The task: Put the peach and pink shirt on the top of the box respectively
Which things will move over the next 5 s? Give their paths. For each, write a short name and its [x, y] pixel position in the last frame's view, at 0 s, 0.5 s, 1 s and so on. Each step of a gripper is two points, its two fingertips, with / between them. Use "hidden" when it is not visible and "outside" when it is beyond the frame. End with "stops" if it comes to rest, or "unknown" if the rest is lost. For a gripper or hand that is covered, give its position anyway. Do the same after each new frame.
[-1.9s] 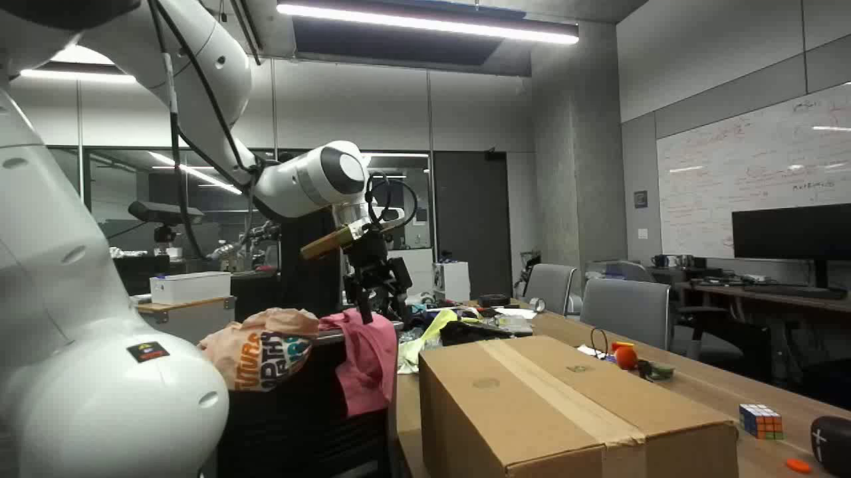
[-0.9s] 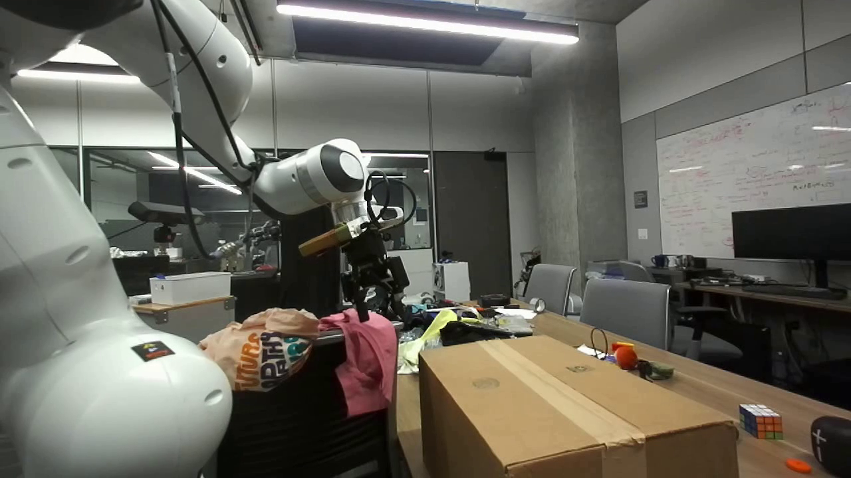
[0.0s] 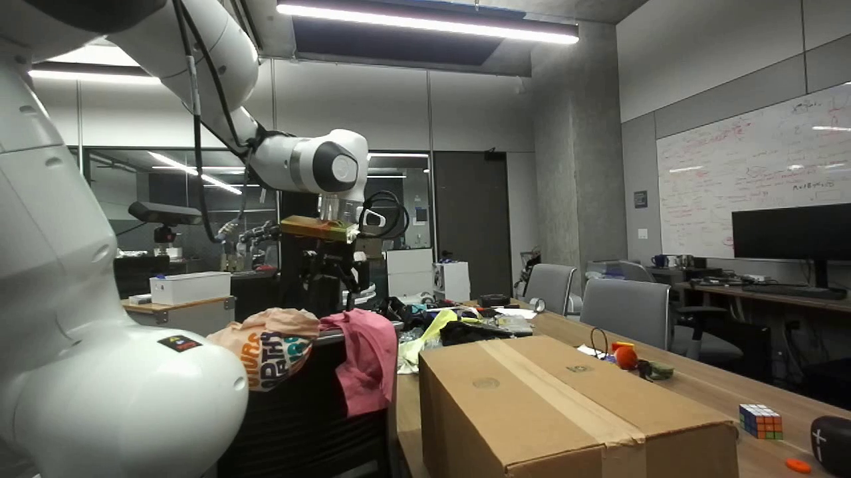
peach shirt with colorful lettering: [263, 348] [263, 348] [263, 348] [263, 348] [263, 348] [266, 346] [281, 332] [302, 312] [322, 292] [339, 270] [358, 257]
gripper: [350, 310]/[314, 303] [326, 322]/[288, 313] [320, 324]/[282, 315] [314, 330]/[276, 319] [308, 333]/[279, 325] [302, 330]/[294, 328] [313, 309]/[310, 309] [329, 266]/[325, 266] [340, 229]/[337, 231] [344, 207]/[341, 209] [355, 195]/[352, 197]

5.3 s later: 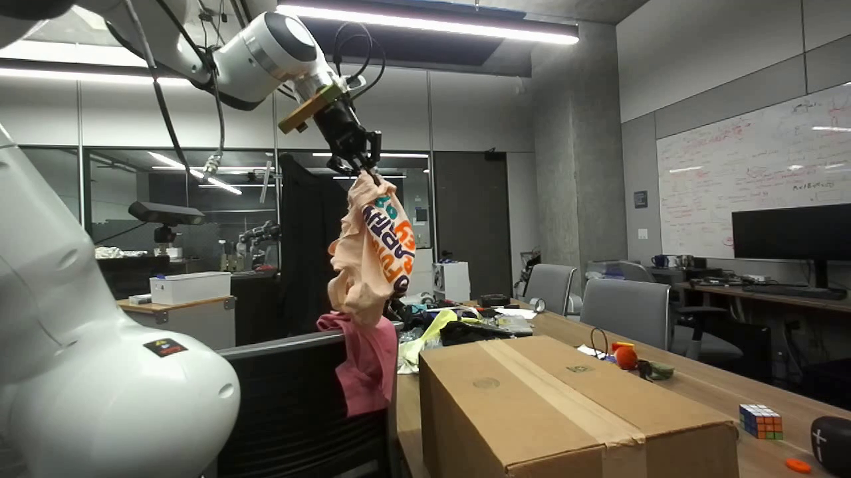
peach shirt with colorful lettering: [371, 250] [456, 255] [496, 272] [523, 335] [526, 359] [528, 383] [531, 401] stops
gripper: [379, 186]/[376, 188] [445, 189]/[442, 191] [492, 196]/[490, 198] [501, 191]/[498, 203] [469, 193]/[460, 223] [412, 206]/[393, 232] [388, 224]/[361, 241] [354, 259]/[321, 267] [321, 289]/[285, 289] [324, 304]/[287, 307] [334, 307]/[299, 319]

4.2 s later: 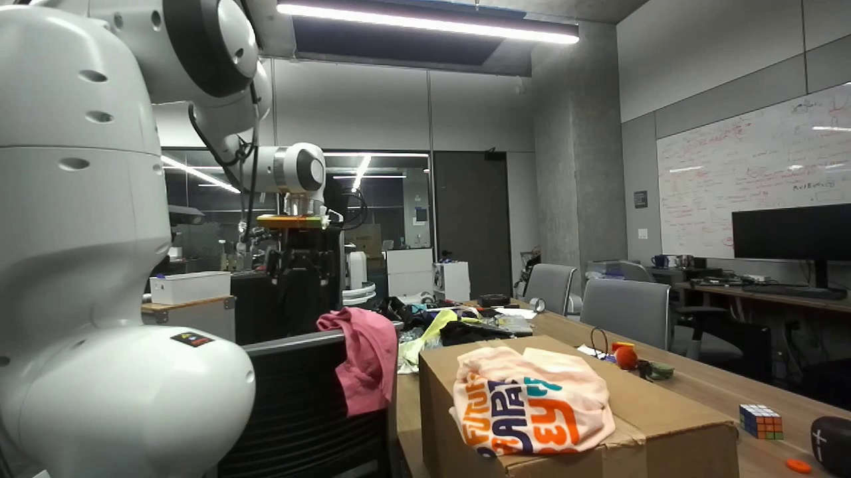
pink shirt: [364, 358] [364, 358] [364, 358] [364, 358] [365, 358] [367, 357] [372, 351] [378, 346] [388, 334] [410, 308] [441, 288]
gripper: [319, 296]/[282, 296] [329, 306]/[293, 313] [338, 306]/[303, 320] [351, 302]/[320, 320] [358, 307]/[326, 326] [372, 310]/[341, 328] [370, 317]/[349, 329] [366, 320]/[361, 323] [386, 290]/[382, 293] [406, 266]/[402, 269] [439, 245]/[435, 249]

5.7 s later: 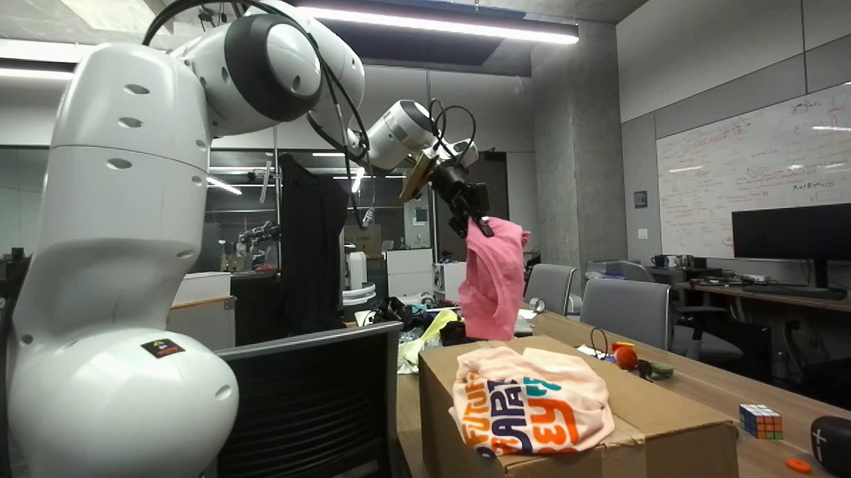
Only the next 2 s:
pink shirt: [493, 279] [512, 328] [519, 344] stops
gripper: [491, 235]/[487, 239] [500, 234]/[486, 249] [467, 252]/[439, 271] [434, 268]/[398, 283] [404, 282]/[374, 287]

